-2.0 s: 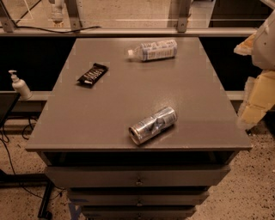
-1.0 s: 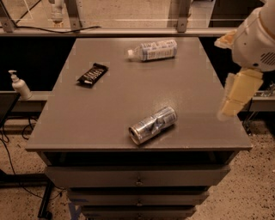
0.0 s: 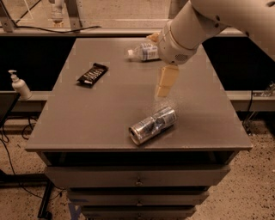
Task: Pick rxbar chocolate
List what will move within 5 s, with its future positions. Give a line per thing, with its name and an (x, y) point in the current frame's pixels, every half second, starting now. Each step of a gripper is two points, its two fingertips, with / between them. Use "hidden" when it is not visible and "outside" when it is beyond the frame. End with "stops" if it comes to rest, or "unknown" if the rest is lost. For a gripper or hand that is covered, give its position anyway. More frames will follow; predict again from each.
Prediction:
robot gripper: (159, 100)/(147, 38) (159, 98)/(146, 37) (151, 95)/(134, 38) (139, 91)/(117, 39) (128, 89)/(104, 42) (119, 89)/(93, 47) (114, 90)/(85, 52) (111, 88)/(88, 62) (100, 78)/(93, 70) (100, 76)/(94, 70) (102, 71)/(99, 68)

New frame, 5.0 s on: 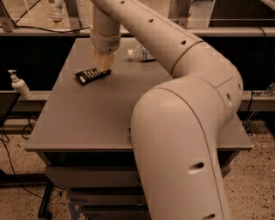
black rxbar chocolate bar: (93, 74) (93, 74) (93, 74) (93, 74) (93, 74) (93, 74) (93, 74) (93, 74) (95, 74) (97, 73) (100, 70)
robot gripper: (102, 71)/(99, 68) (107, 64)/(104, 62) (109, 60)/(107, 58) (105, 62)/(103, 60) (106, 72)/(94, 56) (108, 82)/(84, 50) (105, 87)/(79, 49) (104, 89)/(84, 63) (99, 85)/(88, 69) (96, 79)/(91, 71) (98, 76)/(93, 67)

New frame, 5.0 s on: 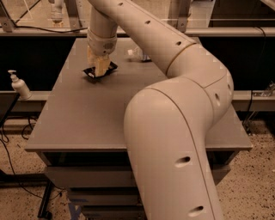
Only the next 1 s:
black rxbar chocolate bar: (100, 70) (102, 63) (103, 58)
robot gripper: (98, 76)/(93, 67) (101, 69)/(95, 60) (101, 64)/(95, 56)

